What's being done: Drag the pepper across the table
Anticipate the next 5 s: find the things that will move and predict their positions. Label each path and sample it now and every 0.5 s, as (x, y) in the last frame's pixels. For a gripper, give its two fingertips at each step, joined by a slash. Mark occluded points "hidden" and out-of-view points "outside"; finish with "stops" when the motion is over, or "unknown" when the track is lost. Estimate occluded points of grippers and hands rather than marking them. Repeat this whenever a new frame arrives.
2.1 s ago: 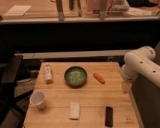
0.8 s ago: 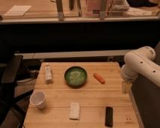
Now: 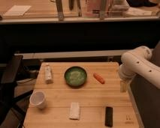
robot's right gripper: (121, 91)/(116, 73) (118, 89)/(112, 71) (116, 87)/(108, 70) (115, 85)/(107, 69) (115, 83)/(106, 68) (114, 81)/(104, 67) (113, 80)/(103, 67) (112, 79)/(101, 67) (111, 78)/(99, 67) (109, 78)/(97, 68) (107, 78)/(95, 69)

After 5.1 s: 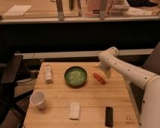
orange-red pepper: (99, 78) (99, 78) (99, 78) (99, 78) (99, 78) (99, 78) (99, 78) (100, 82) (99, 82) (100, 82) (102, 81)
robot's right gripper: (107, 78)/(94, 69) (105, 78)/(93, 70) (105, 78)/(92, 71) (105, 79)/(92, 72) (105, 79)/(92, 72) (105, 80)/(92, 73) (105, 81)/(92, 74) (101, 79)/(96, 76) (102, 78)/(101, 78) (105, 78)/(104, 78) (106, 78)/(105, 77)

